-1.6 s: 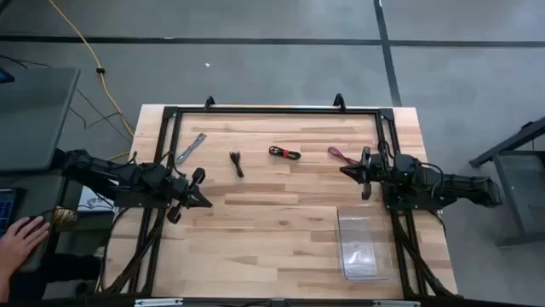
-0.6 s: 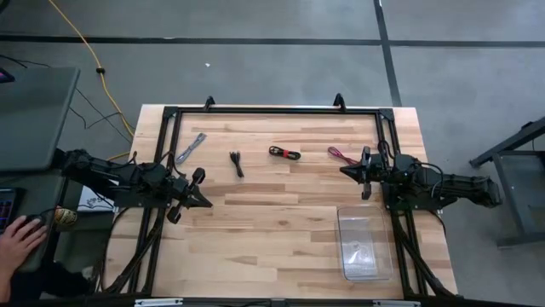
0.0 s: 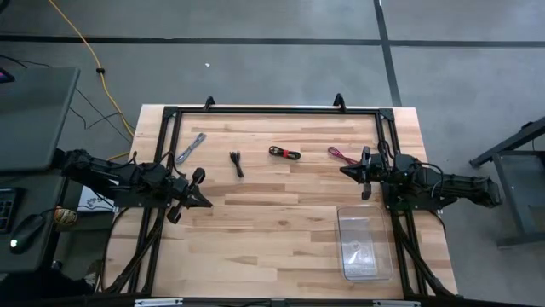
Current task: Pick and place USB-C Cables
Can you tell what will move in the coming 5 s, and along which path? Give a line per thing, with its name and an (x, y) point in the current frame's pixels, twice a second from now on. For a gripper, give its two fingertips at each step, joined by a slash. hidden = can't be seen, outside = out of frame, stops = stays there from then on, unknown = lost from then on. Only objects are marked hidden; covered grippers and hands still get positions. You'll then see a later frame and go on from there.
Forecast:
robot's right gripper: (339, 170)/(339, 170) (339, 170)/(339, 170) (339, 169)/(339, 169) (339, 170)/(339, 169) (339, 170)/(339, 170) (339, 169)/(339, 169) (339, 170)/(339, 170) (339, 170)/(339, 169) (357, 142)/(357, 142) (313, 130)/(319, 122) (280, 152)/(286, 142)

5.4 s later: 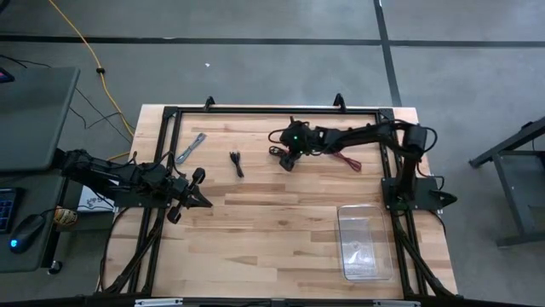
black cable with red strap: (284, 153) (284, 153) (284, 153) (284, 153) (294, 160) (304, 163) (313, 165) (313, 172) (325, 198) (351, 218) (364, 230)
robot's right gripper: (277, 157)/(282, 147) (278, 160)/(283, 151) (280, 161)/(283, 152) (282, 159)/(283, 156) (289, 165)/(289, 163) (295, 161)/(295, 159) (305, 161)/(305, 159) (305, 167)/(305, 164) (322, 202)/(322, 199) (352, 222)/(353, 221) (361, 240)/(363, 239)

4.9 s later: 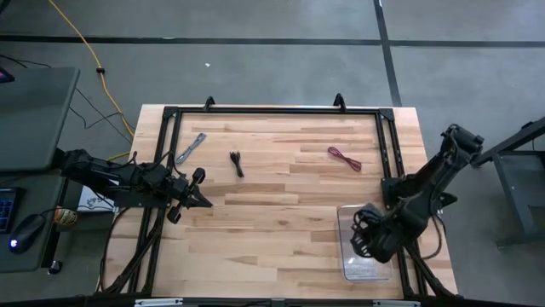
black cable with red strap: (364, 230) hidden hidden hidden hidden hidden (356, 240) stops
robot's left gripper: (211, 207)/(211, 207) (211, 207)/(211, 207) (211, 207)/(211, 207) (211, 207)/(211, 207) (211, 207)/(211, 207) (211, 207)/(211, 207) (211, 207)/(211, 207) (211, 207)/(211, 207) (211, 207)/(211, 207) (211, 207)/(211, 207) (211, 194)/(211, 194)
robot's right gripper: (362, 239)/(364, 237) (351, 241)/(353, 240) (352, 240)/(354, 238) (351, 239)/(355, 236) (351, 239)/(356, 235) (350, 241)/(360, 233) (348, 239)/(357, 229) (344, 231)/(351, 220) (330, 177)/(339, 166) (297, 169)/(301, 156) (295, 163)/(298, 149)

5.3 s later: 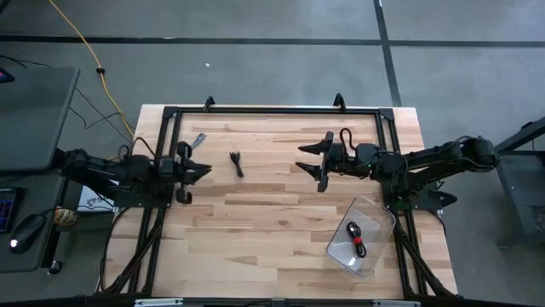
robot's left gripper: (212, 168)/(212, 170) (214, 163)/(215, 173) (214, 160)/(215, 172) (212, 152)/(215, 162) (201, 129)/(210, 135) (191, 122)/(201, 127) (189, 131)/(198, 137) (191, 141)/(199, 147) (193, 142)/(201, 148) (196, 144)/(204, 150) (206, 152)/(214, 157)

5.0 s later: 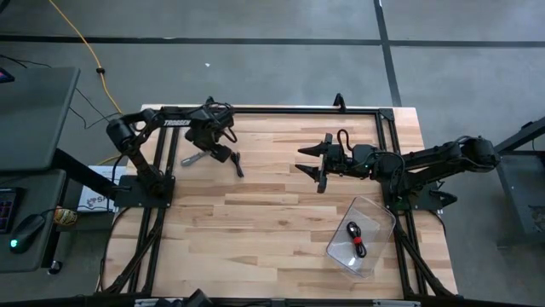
grey bundled cable: (198, 156) (208, 159) (208, 159) (204, 160) (204, 160) (204, 160) (204, 160) (206, 160) (212, 151) (231, 131) (242, 150)
robot's left gripper: (206, 152)/(214, 157) (219, 152)/(226, 158) (212, 149)/(219, 156) (209, 152)/(215, 159) (208, 151)/(215, 158) (208, 151)/(214, 158) (210, 153)/(212, 155) (212, 153)/(213, 154) (219, 146)/(219, 146) (235, 122)/(235, 122) (247, 142)/(247, 142)

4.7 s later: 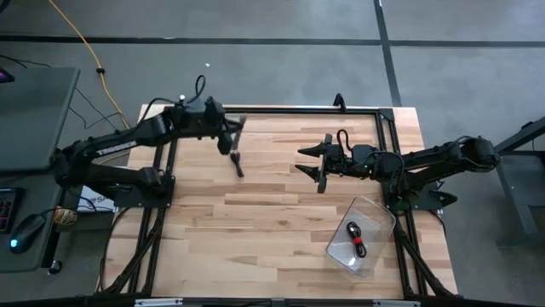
grey bundled cable: (238, 134) (244, 161) (242, 168) (242, 168) (243, 167) (243, 167) (246, 169) stops
robot's left gripper: (242, 126)/(243, 126) (244, 157)/(244, 157) (241, 165)/(241, 165) (241, 164)/(241, 164) (243, 165)/(243, 165) (243, 166)/(243, 166) stops
robot's right gripper: (295, 165)/(297, 152) (295, 164)/(297, 151) (295, 164)/(297, 151) (289, 164)/(292, 151) (254, 176)/(256, 163) (242, 178)/(244, 166) (242, 180)/(243, 167) (242, 180)/(244, 168) (243, 180)/(244, 168) (243, 175)/(244, 172) (244, 173)/(244, 172)

